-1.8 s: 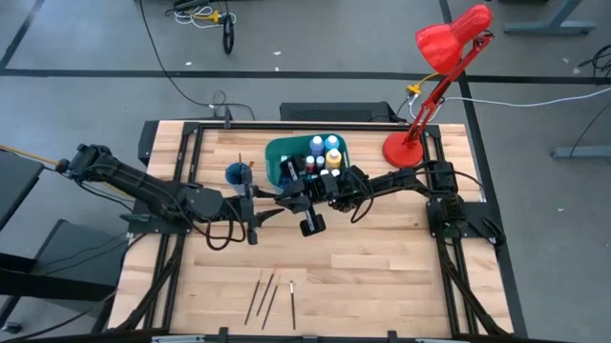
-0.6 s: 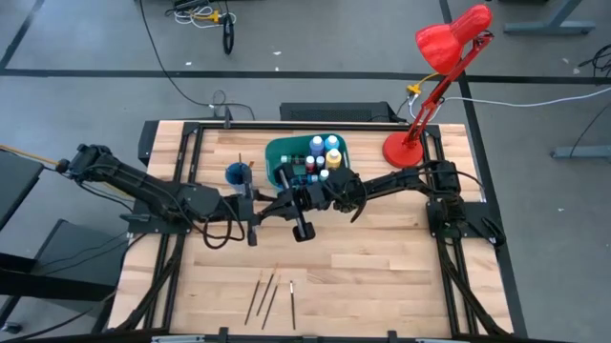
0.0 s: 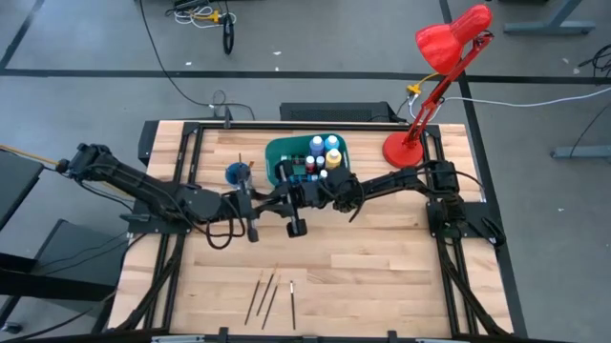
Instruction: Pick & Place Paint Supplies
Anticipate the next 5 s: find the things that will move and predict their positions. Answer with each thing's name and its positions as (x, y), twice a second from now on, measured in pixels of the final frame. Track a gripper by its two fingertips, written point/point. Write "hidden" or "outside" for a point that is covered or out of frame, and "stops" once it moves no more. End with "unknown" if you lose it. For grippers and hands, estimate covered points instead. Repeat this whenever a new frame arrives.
dark paintbrush: (256, 202) (250, 188) (243, 174) (236, 177) (239, 178) (242, 176) (242, 175) stops
flat paintbrush with silver ferrule: (293, 305) (293, 305) (293, 305) (293, 305) (293, 305) (293, 305) (293, 305) (293, 305) (293, 306) (289, 304) (289, 291)
robot's left gripper: (281, 196)/(282, 199) (265, 180)/(266, 182) (247, 172)/(248, 174) (235, 171)/(236, 173) (236, 175)/(239, 178) (237, 170)/(243, 176) (248, 168)/(253, 175) (254, 175)/(258, 182) (256, 178)/(260, 185) (257, 178)/(260, 185) (264, 192)/(266, 199)
robot's right gripper: (258, 206)/(257, 200) (251, 185)/(252, 176) (252, 180)/(256, 168) (257, 199)/(260, 186) (257, 205)/(260, 192) (265, 247)/(262, 235) (289, 284)/(282, 275) (288, 301)/(280, 293) (295, 300)/(288, 294) (296, 298)/(292, 295) (292, 284)/(291, 284)

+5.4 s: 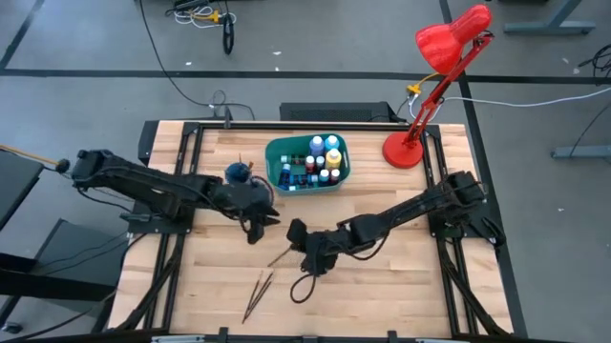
flat paintbrush with silver ferrule: (286, 252) (287, 232) (287, 227) (280, 214) (265, 187) (250, 173) (246, 171) stops
robot's left gripper: (279, 215)/(280, 222) (289, 224)/(290, 231) (293, 222)/(292, 229) (289, 224)/(289, 226) (278, 196)/(278, 198) (253, 160)/(254, 161) (245, 160)/(246, 161) (241, 157)/(246, 163) (251, 168)/(255, 176) (276, 224)/(276, 234) (278, 258)/(281, 266)
robot's right gripper: (292, 249)/(292, 249) (294, 227)/(294, 227) (286, 223)/(286, 223) (290, 217)/(288, 214) (320, 196)/(319, 192) (323, 201)/(322, 197) (334, 191)/(335, 188) (310, 209)/(310, 207) (310, 206)/(310, 203) (306, 209)/(306, 200) (306, 207)/(305, 198)

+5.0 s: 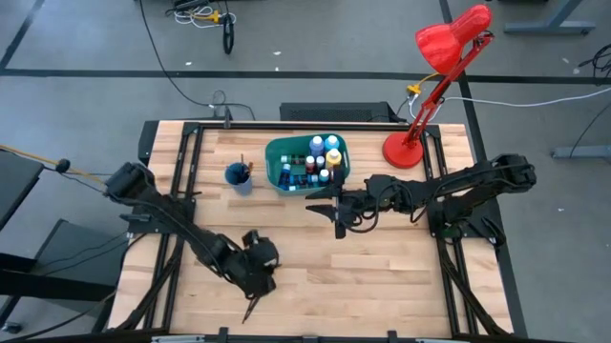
thin paintbrush: (253, 297) (253, 297) hidden hidden hidden hidden (251, 181) (250, 173) (248, 164) (247, 154) (249, 155)
thin paintbrush: (264, 288) (264, 288) hidden hidden hidden hidden (268, 264) stops
thin paintbrush: (259, 298) (259, 298) hidden hidden hidden hidden (250, 195) hidden hidden hidden hidden
robot's left gripper: (278, 258)/(281, 266) (265, 282)/(268, 289) (269, 276)/(271, 283) (273, 268)/(275, 274) (283, 254)/(284, 255) (292, 243)/(293, 244) (259, 180)/(260, 180) (242, 159)/(243, 159) (250, 158)/(251, 159) (247, 142)/(248, 142) (252, 145)/(254, 146)
robot's right gripper: (306, 207)/(305, 198) (305, 204)/(305, 195) (307, 217)/(306, 207) (310, 236)/(309, 227) (311, 236)/(309, 227) (311, 236)/(309, 227) (311, 239)/(309, 229) stops

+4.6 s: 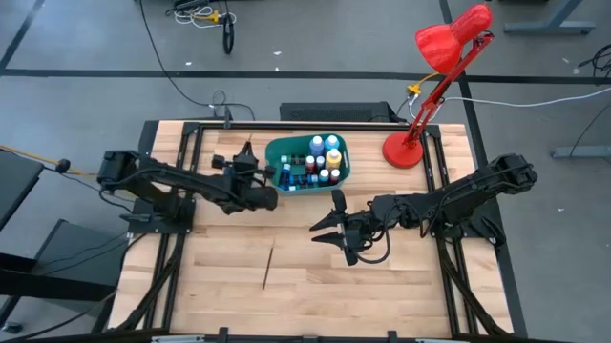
thin paintbrush: (246, 152) (249, 155) (238, 166) stops
thin paintbrush: (268, 264) (268, 264) (268, 264) (268, 264) (268, 264) (268, 264) (266, 262) (263, 260) (261, 249) (262, 226) (283, 224)
robot's left gripper: (249, 143)/(250, 143) (252, 145)/(255, 146) (251, 146)/(258, 149) (283, 172)/(288, 178) (284, 233)/(288, 241) (280, 258)/(285, 264) (271, 246)/(276, 250) (271, 245)/(276, 249) (272, 243)/(273, 243) (273, 226)/(273, 226) (255, 178)/(255, 178)

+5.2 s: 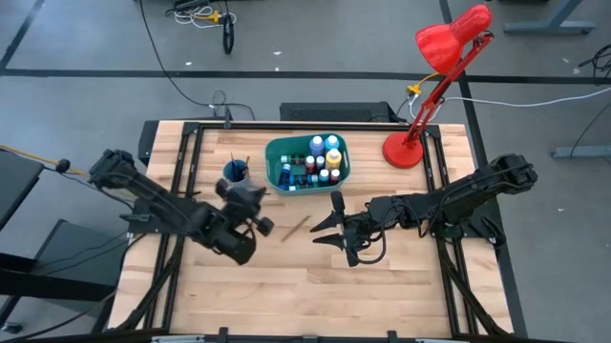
thin paintbrush: (297, 228) (325, 257) (335, 272) (344, 286) (341, 282) (330, 265) (322, 255) (316, 249) (293, 221) (271, 192) (262, 178)
robot's left gripper: (264, 186)/(265, 187) (276, 216)/(277, 217) (280, 223)/(281, 223) (282, 224)/(282, 225) (283, 224)/(284, 225) (284, 225)/(284, 226) (284, 229)/(284, 230) (270, 226)/(270, 227) (237, 193)/(238, 195) (230, 191)/(231, 192) (223, 189)/(223, 189)
robot's right gripper: (313, 241)/(310, 232) (324, 245)/(320, 237) (353, 278)/(348, 271) (346, 297)/(342, 290) (334, 279)/(334, 279) (318, 258)/(318, 256) (317, 255)/(317, 252) (311, 248)/(311, 248) (292, 227)/(292, 227) (261, 179)/(261, 179) (256, 170)/(256, 170)

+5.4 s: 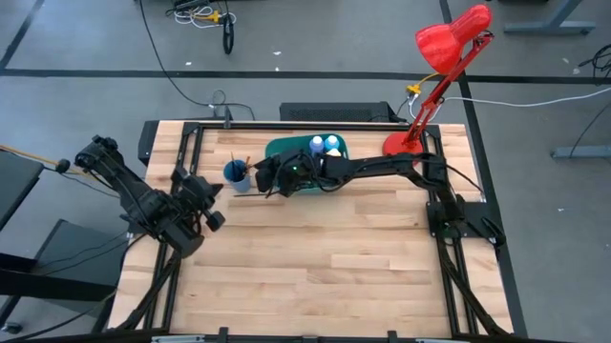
thin paintbrush: (255, 167) (249, 172) (246, 179) (246, 183) (246, 183) (240, 176) (230, 164) (221, 152) (223, 155) (228, 162) (231, 166)
robot's left gripper: (223, 186)/(223, 186) (224, 182)/(225, 183) (228, 171)/(229, 174) (248, 175)/(251, 186) (249, 173)/(250, 184) (250, 180)/(250, 187) (247, 178)/(247, 180) (217, 155)/(218, 156) (195, 140)/(196, 141) (230, 160)/(231, 161) (235, 165)/(236, 166)
robot's right gripper: (256, 167)/(256, 167) (249, 168)/(249, 168) (254, 177)/(254, 177) (252, 181)/(252, 181) (251, 180)/(251, 180) (249, 182)/(249, 182) (251, 181)/(249, 182) (270, 176)/(268, 174) (329, 161)/(329, 161) (310, 173)/(310, 173) (306, 170)/(306, 170)

